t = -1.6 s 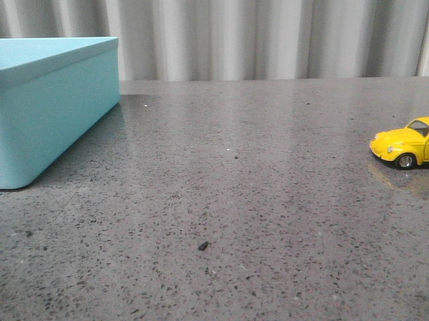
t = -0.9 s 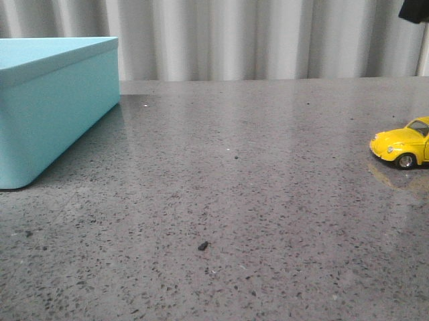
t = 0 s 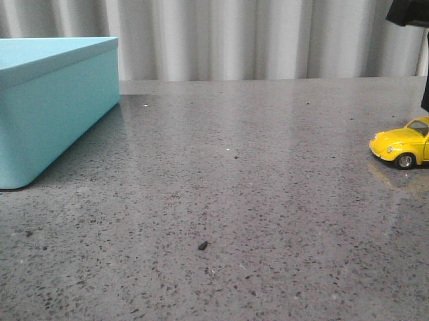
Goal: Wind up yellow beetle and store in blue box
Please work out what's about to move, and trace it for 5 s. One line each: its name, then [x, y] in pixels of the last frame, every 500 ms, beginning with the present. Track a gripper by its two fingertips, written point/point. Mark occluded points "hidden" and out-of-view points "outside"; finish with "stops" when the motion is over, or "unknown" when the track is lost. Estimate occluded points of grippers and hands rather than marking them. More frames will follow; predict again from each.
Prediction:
yellow toy beetle car: [406, 143] [408, 143] [410, 144] [401, 143] [385, 142] [369, 141] [153, 144] [118, 144] [111, 144] stops
left gripper: outside outside outside outside outside outside outside outside [113, 39]/[107, 5] [125, 124]/[133, 76] [113, 146]/[122, 104]

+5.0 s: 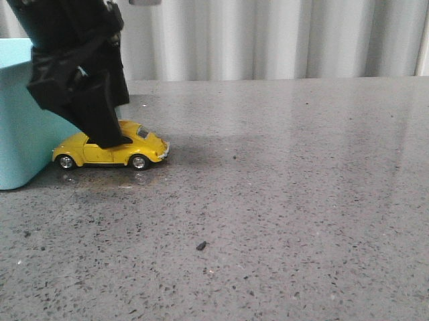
yellow toy beetle car: [111, 144] [114, 143] [119, 140] [151, 4] [42, 3] [15, 47] hidden hidden hidden hidden hidden
left gripper: [113, 146]/[122, 104] [120, 159]/[126, 126] [128, 164]/[132, 136] outside outside outside outside outside outside outside outside

